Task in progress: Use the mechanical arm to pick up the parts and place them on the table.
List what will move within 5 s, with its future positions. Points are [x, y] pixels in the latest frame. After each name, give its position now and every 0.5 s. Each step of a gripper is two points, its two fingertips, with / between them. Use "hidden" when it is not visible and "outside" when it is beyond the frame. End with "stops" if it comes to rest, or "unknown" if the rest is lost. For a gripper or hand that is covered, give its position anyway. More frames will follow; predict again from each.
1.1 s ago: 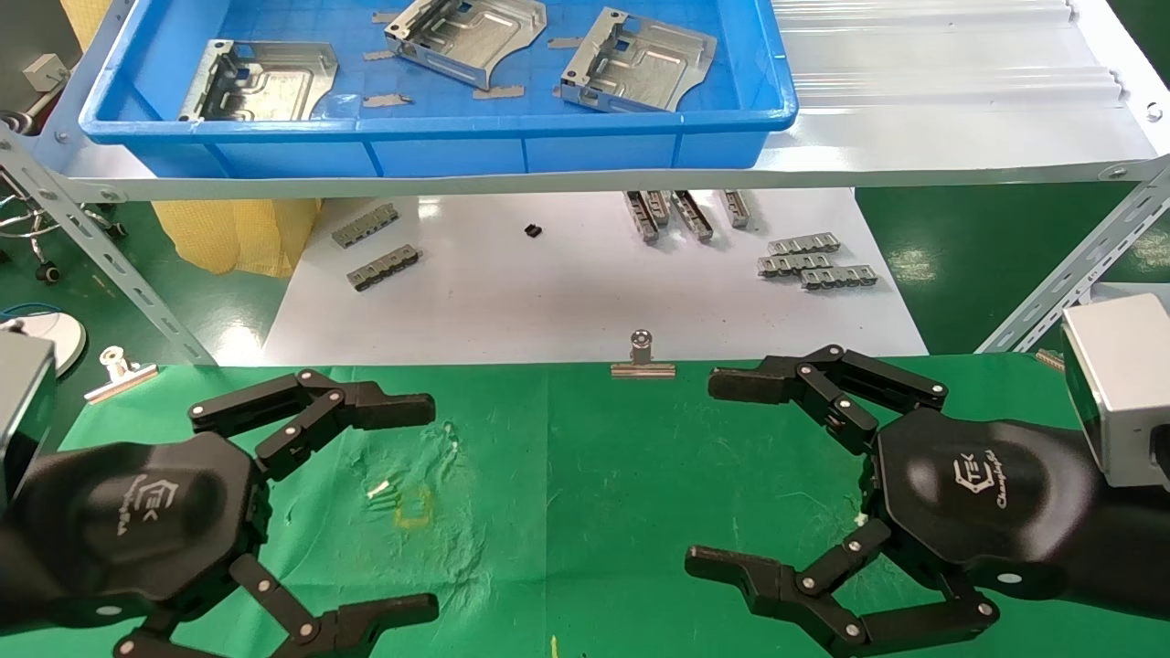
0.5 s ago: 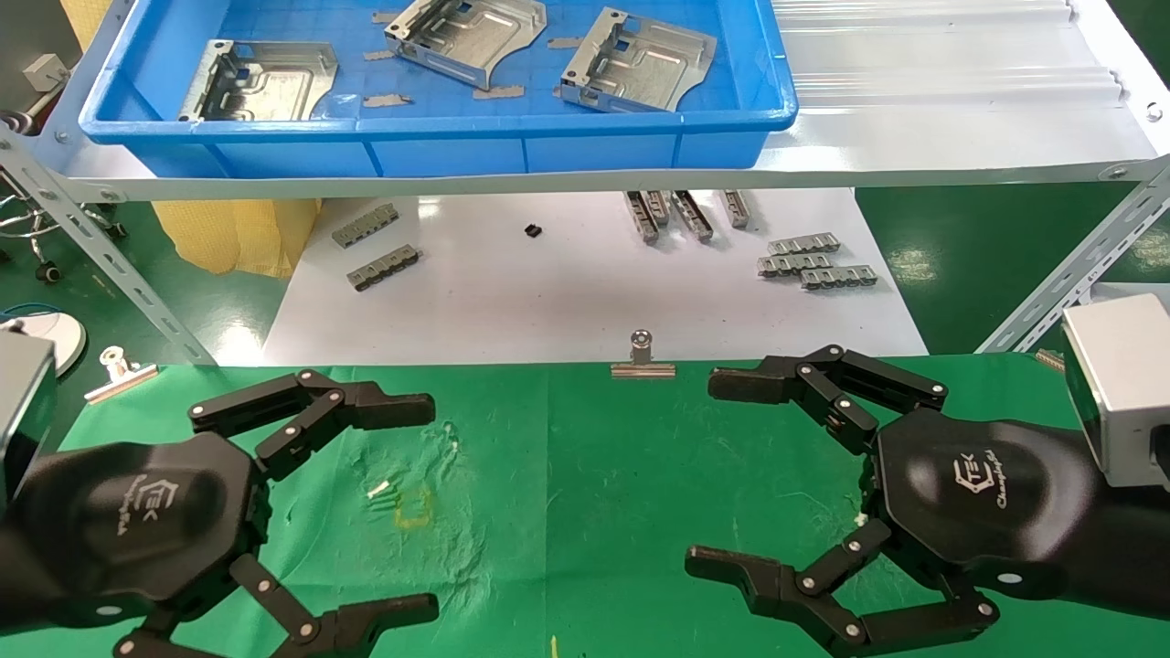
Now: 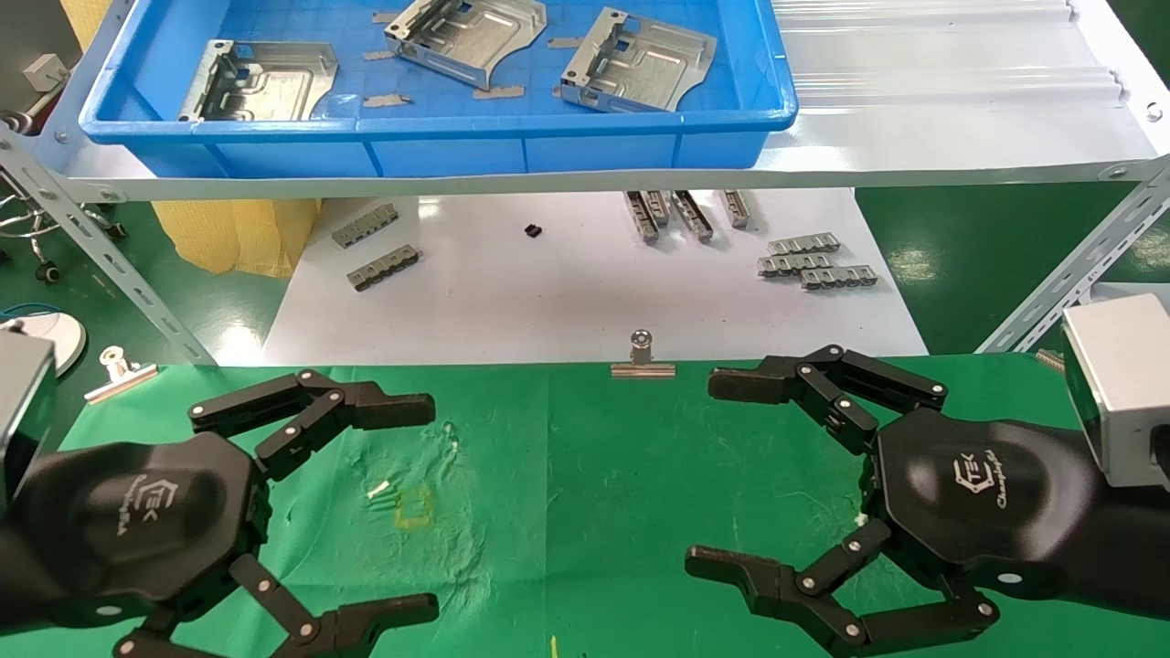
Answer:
robot's left gripper: [439, 570]/[433, 411] [439, 570]/[433, 411] [439, 570]/[433, 411] [439, 570]/[433, 411] [439, 570]/[433, 411] [446, 517]/[435, 363] [480, 59]/outside outside [467, 15]/outside [455, 12]/outside outside
robot's right gripper: [762, 537]/[764, 398] [762, 537]/[765, 398] [761, 535]/[764, 399] [751, 521]/[755, 407] [736, 489]/[739, 429] [732, 465]/[733, 449] [732, 460]/[732, 454] [732, 460]/[732, 454] [732, 464]/[733, 449] [736, 487]/[739, 430] [749, 519]/[753, 408]

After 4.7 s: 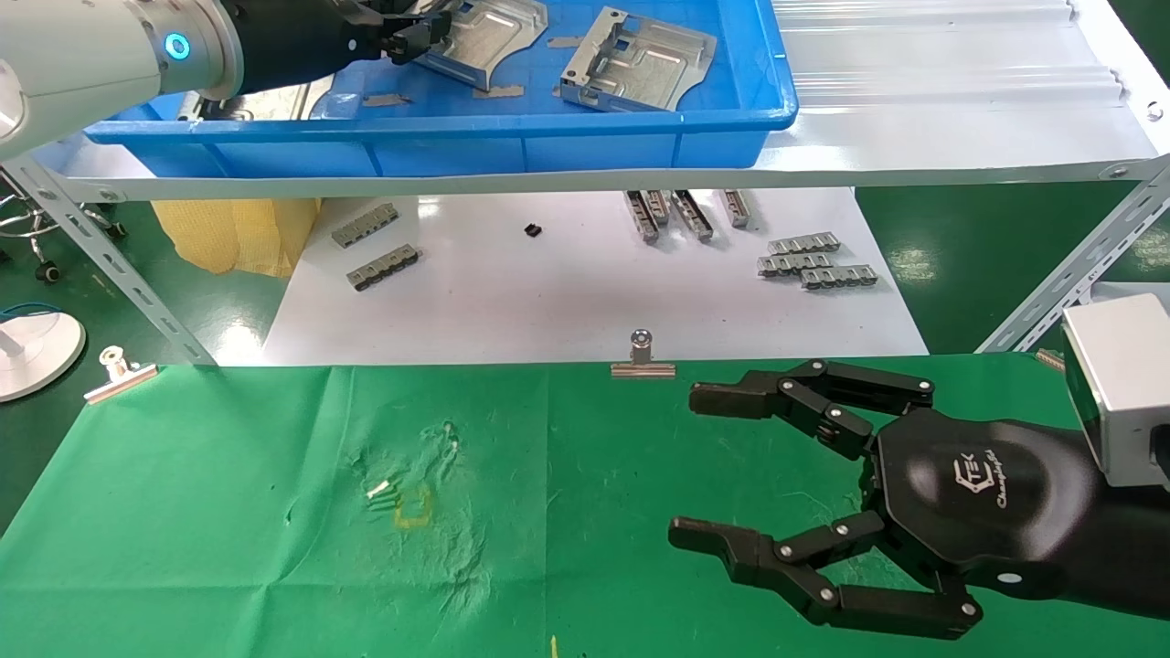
stamped silver metal bracket: [468, 31] [483, 0] [536, 110] [428, 455] [417, 506] stops
robot's left gripper: [450, 5]/outside outside [493, 45]/[486, 30] [441, 364]/[440, 350] [422, 443]/[422, 430] [429, 444]/[430, 423] [427, 447]/[423, 397] [434, 450]/[424, 371] [442, 444]/[425, 351] [443, 456]/[424, 350] [440, 520]/[428, 382]
robot's right gripper: [740, 500]/[744, 420] [756, 528]/[759, 403] [761, 537]/[764, 398] stops

